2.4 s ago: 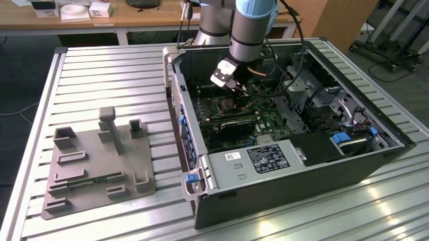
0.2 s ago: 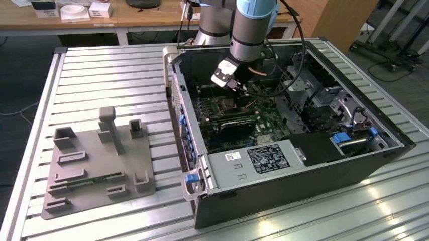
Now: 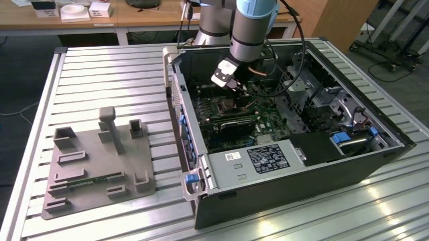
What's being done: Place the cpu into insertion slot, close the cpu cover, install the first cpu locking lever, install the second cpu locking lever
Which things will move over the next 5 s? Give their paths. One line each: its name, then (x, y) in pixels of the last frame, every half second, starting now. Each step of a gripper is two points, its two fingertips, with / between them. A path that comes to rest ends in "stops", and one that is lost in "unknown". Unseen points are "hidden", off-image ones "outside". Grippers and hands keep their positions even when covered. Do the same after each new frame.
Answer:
gripper: (236, 112)/(231, 101) (236, 112)/(231, 101) (236, 112)/(231, 100) (236, 112)/(231, 100) (236, 112)/(231, 99) (237, 110)/(231, 98) (237, 108)/(231, 96) (236, 105)/(233, 97) (235, 102)/(234, 100) stops

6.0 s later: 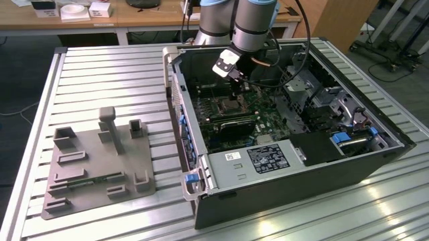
gripper: (234, 101)/(234, 101) (234, 99)/(234, 99) (235, 94)/(235, 94) (236, 91)/(236, 91) (239, 91)/(239, 91) (245, 91)/(245, 91) (248, 91)/(248, 91) (249, 89)/(249, 89) stops

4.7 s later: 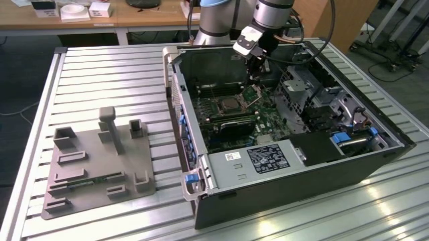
gripper: (250, 86)/(250, 86) (250, 86)/(250, 86) (250, 86)/(250, 86) (250, 86)/(250, 86) (251, 86)/(251, 86) (252, 85)/(252, 85) (257, 84)/(257, 84) (261, 84)/(261, 84) (264, 84)/(264, 84) stops

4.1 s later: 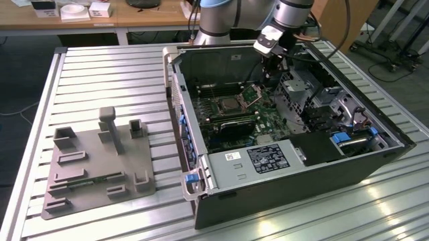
gripper: (265, 84)/(265, 84) (266, 84)/(266, 84) (266, 85)/(266, 85) (265, 87)/(265, 87) (265, 89)/(265, 89) (264, 91)/(264, 91) (264, 92)/(264, 92) (263, 92)/(262, 92) stops

